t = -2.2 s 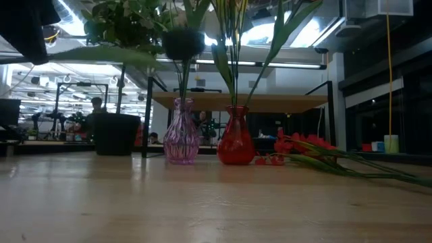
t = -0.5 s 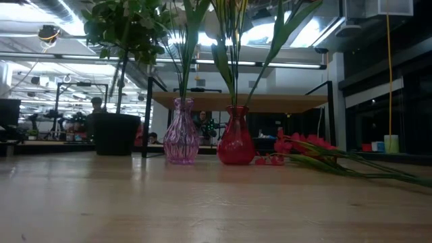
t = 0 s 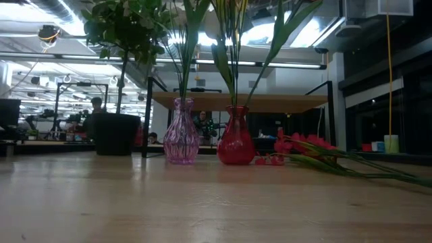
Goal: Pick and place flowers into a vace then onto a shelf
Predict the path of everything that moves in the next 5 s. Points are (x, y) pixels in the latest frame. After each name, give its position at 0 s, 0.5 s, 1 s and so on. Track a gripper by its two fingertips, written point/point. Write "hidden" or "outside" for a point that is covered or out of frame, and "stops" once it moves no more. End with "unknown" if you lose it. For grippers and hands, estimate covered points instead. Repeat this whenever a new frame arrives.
pale artificial flower stem: (144, 12) (159, 12) (163, 19) (164, 26) (165, 35) (161, 45) (161, 49) (161, 55) (160, 59) stops
purple glass vase with flowers: (182, 133) (182, 133) (182, 133) (182, 133) (182, 133) (169, 133) stops
robot's left gripper: outside outside outside (178, 2)/(178, 1) (175, 19)/(175, 19) (172, 31)/(172, 30) (172, 40)/(172, 35) (168, 46)/(169, 39) (165, 44)/(165, 39) (144, 40)/(141, 35) (127, 40)/(126, 38)

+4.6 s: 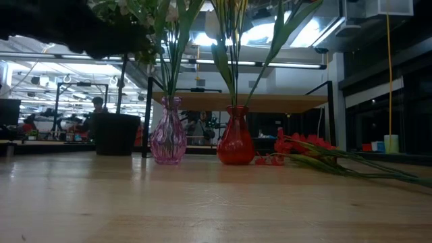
red artificial flower bunch: (341, 159) (341, 159) (341, 159) (341, 159) (341, 159) (341, 159) (341, 159) (338, 159) (339, 155) (347, 132) (353, 96)
robot's left gripper: (139, 46)/(135, 40) (126, 39)/(125, 39) (127, 41)/(127, 41) (126, 49)/(125, 48) (122, 60)/(122, 59) (121, 64)/(121, 64) (119, 69)/(119, 69) (119, 69)/(119, 69) (119, 71)/(118, 71) (117, 78)/(117, 78) (117, 84)/(117, 84)
robot's right gripper: outside outside outside (430, 43)/(430, 44) (402, 74)/(408, 85) (375, 129)/(388, 138) (371, 176)/(386, 176) (366, 190)/(380, 188) (386, 187)/(387, 187) outside outside

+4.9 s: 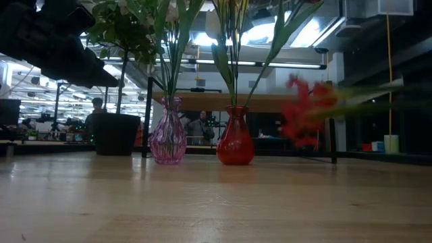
red artificial flower bunch: (355, 105) (345, 60) (339, 18) (323, 3) (323, 2) (338, 2) (349, 1) (336, 1) (326, 2) (298, 4) (267, 7)
robot's right gripper: outside (427, 71)/(427, 71) (373, 25)/(373, 25) (332, 6)/(332, 6) (322, 24)/(322, 24) (318, 3)/(318, 3) outside outside outside outside outside

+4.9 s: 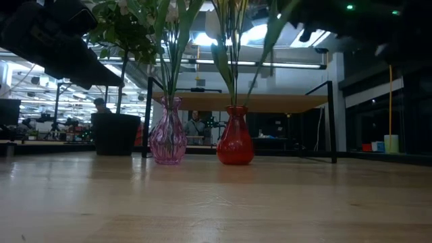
red artificial flower bunch: (270, 5) (254, 14) (238, 22) (227, 31) (223, 42) (220, 46) (218, 51) (215, 54) (212, 57) (209, 59) (209, 59)
robot's left gripper: (121, 83)/(121, 82) (120, 83)/(120, 83) (120, 83)/(120, 83) (120, 83)/(120, 83) (120, 83)/(120, 83) (120, 83)/(120, 83) (120, 84)/(120, 84) (120, 84)/(120, 84) (120, 84)/(120, 84) (122, 80)/(122, 79) (126, 70)/(125, 70)
robot's right gripper: outside (239, 18)/(239, 18) (226, 40)/(226, 40) (227, 45)/(227, 45) (225, 57)/(225, 57) (223, 67)/(223, 67) (222, 66)/(224, 68) (222, 61)/(226, 64) (229, 60)/(233, 63) (248, 48)/(252, 51) (283, 38)/(283, 39)

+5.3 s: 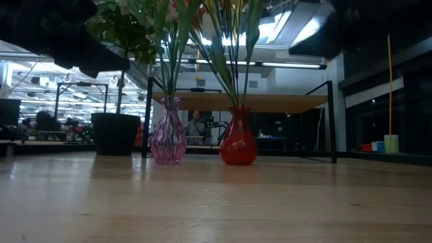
red artificial flower bunch: (209, 59) (209, 59) (209, 59) (209, 59) (209, 59) (208, 59) (208, 55) (233, 39) (255, 23) (264, 15) (267, 7)
red glass vase with flowers: (238, 137) (238, 137) (238, 137) (238, 137) (237, 137) (236, 137) (237, 133) (255, 113) (271, 92) (275, 78) (276, 65)
robot's left gripper: (129, 67)/(129, 67) (132, 58)/(132, 57) (133, 57)/(133, 57) (133, 57)/(133, 57) (134, 58)/(134, 58) (135, 58)/(134, 58) (135, 58)/(134, 58) (135, 58)/(134, 58) (136, 54)/(136, 54) stops
robot's right gripper: (289, 52)/(289, 53) (306, 68)/(302, 72) (288, 83)/(283, 91) (244, 118)/(249, 122) (224, 118)/(232, 122) (225, 119)/(231, 121) (227, 117)/(231, 118) (248, 94)/(252, 97) (267, 82)/(270, 86) (270, 63)/(273, 67) (275, 48)/(277, 53)

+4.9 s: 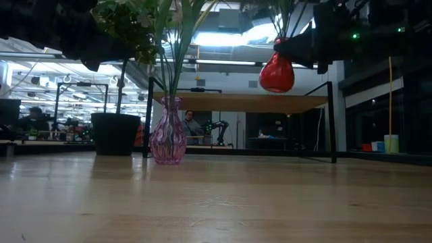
red artificial flower bunch: (269, 8) (262, 3) (267, 3) (272, 3) (269, 5) (271, 15) (270, 24) (269, 31) (269, 34) stops
red glass vase with flowers: (277, 68) (271, 57) (276, 54) (281, 52) (278, 52) (282, 65) (286, 74) (288, 79) (290, 82) (291, 83) (294, 82)
robot's right gripper: (274, 50)/(277, 55) (266, 40)/(269, 45) (276, 15)/(278, 20) (277, 32)/(281, 36) (273, 39)/(276, 43) (277, 51)/(280, 55) (280, 62)/(284, 65) (283, 69)/(287, 72) (283, 73)/(288, 76) (282, 73)/(289, 77) (285, 67)/(291, 71)

